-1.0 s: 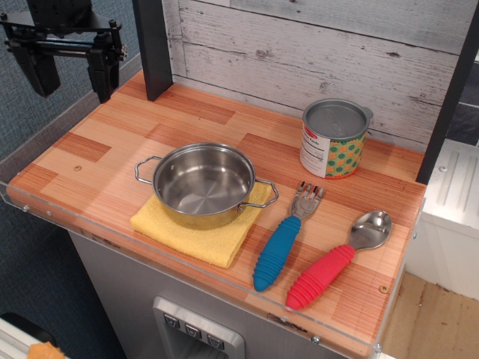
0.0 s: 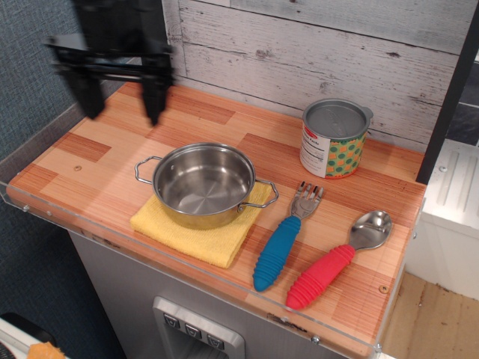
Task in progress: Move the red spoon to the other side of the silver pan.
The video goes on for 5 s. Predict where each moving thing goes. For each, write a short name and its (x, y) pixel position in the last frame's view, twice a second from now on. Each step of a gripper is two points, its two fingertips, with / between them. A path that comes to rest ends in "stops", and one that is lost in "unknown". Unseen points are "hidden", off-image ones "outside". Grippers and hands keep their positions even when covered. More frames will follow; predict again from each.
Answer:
red-handled spoon: (339, 260) (339, 260) (339, 260) (339, 260) (339, 260) (340, 261) (345, 263) (316, 230) (287, 197) (210, 165) (145, 141)
black robot gripper: (94, 117)/(155, 123) (192, 133)/(252, 153) (263, 176)/(320, 208) (297, 229)/(348, 270) (302, 254)/(350, 295) (304, 262)/(348, 300) (315, 272)/(339, 293) (286, 239)/(311, 260) (257, 206)/(283, 227) (182, 175)/(207, 191) (118, 154)/(142, 165)

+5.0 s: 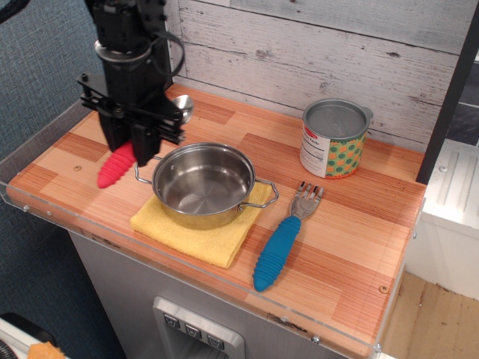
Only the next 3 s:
red-handled spoon: (145, 141) (116, 139) (120, 150) (119, 157) (121, 165) stops
black robot gripper: (118, 154)/(142, 165) (90, 151)/(113, 161) (96, 162)/(117, 172) (94, 169)/(115, 179) (97, 177)/(117, 186) (86, 169)/(123, 183) (78, 148)/(121, 162)

